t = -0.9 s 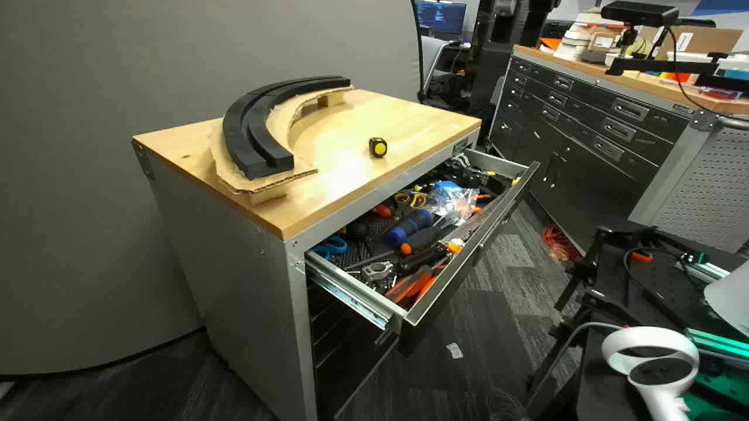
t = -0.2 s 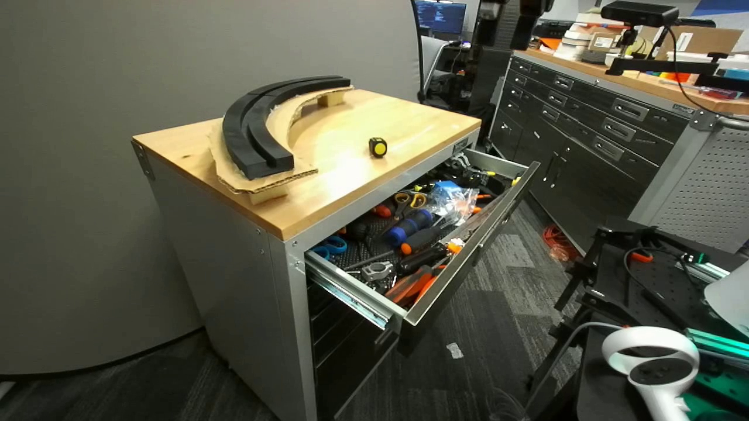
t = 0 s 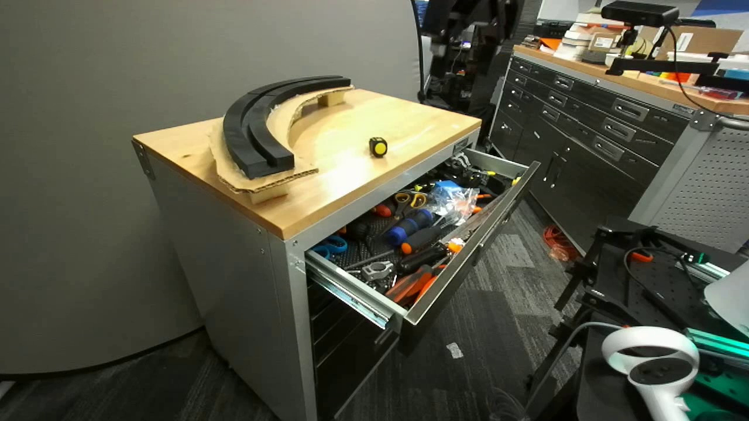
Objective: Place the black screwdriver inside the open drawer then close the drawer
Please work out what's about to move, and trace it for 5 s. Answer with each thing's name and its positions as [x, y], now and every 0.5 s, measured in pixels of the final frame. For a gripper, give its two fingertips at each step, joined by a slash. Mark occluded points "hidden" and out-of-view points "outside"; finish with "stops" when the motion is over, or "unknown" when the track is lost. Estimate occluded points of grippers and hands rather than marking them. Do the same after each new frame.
black and yellow screwdriver: [377, 146] [377, 146] [377, 146] [377, 146] [371, 145] [385, 148] [412, 157] [414, 181] [417, 202] stops
gripper: [478, 74]/[438, 78] [410, 109]/[366, 118] [381, 126]/[339, 134] [390, 136]/[348, 146] [383, 145]/[365, 150] [396, 147]/[381, 153] [421, 157]/[408, 165] [457, 172]/[434, 186] [511, 161]/[486, 178] [518, 191]/[504, 208] [522, 218]/[513, 234]

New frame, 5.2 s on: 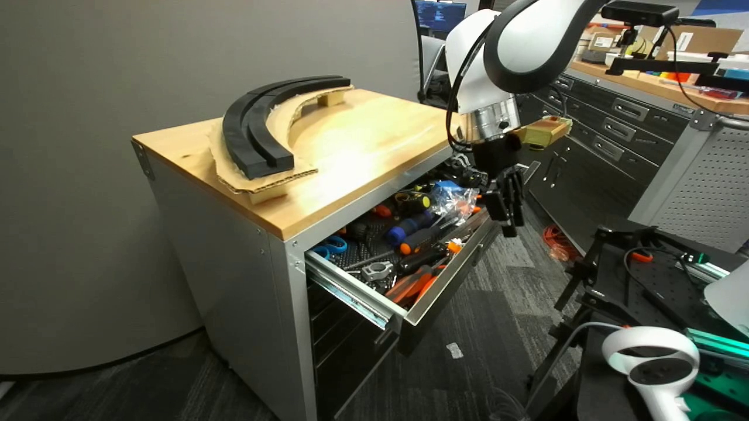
black and yellow screwdriver: [417, 202] [400, 197] hidden hidden hidden hidden hidden hidden hidden hidden hidden
black metal tool drawer: [424, 239] [414, 233] [399, 225] [394, 221] [394, 221] [397, 223] [397, 223] [397, 223] [392, 219] [384, 214] [384, 214]
gripper: [519, 225]/[511, 236] [484, 233]/[483, 233] [444, 224]/[444, 224] [436, 221]/[436, 221] [436, 221]/[436, 221] [440, 215]/[440, 215] [447, 199]/[447, 199] [457, 207]/[457, 208] [432, 224]/[432, 224] [413, 216]/[413, 216] [403, 206]/[402, 207]

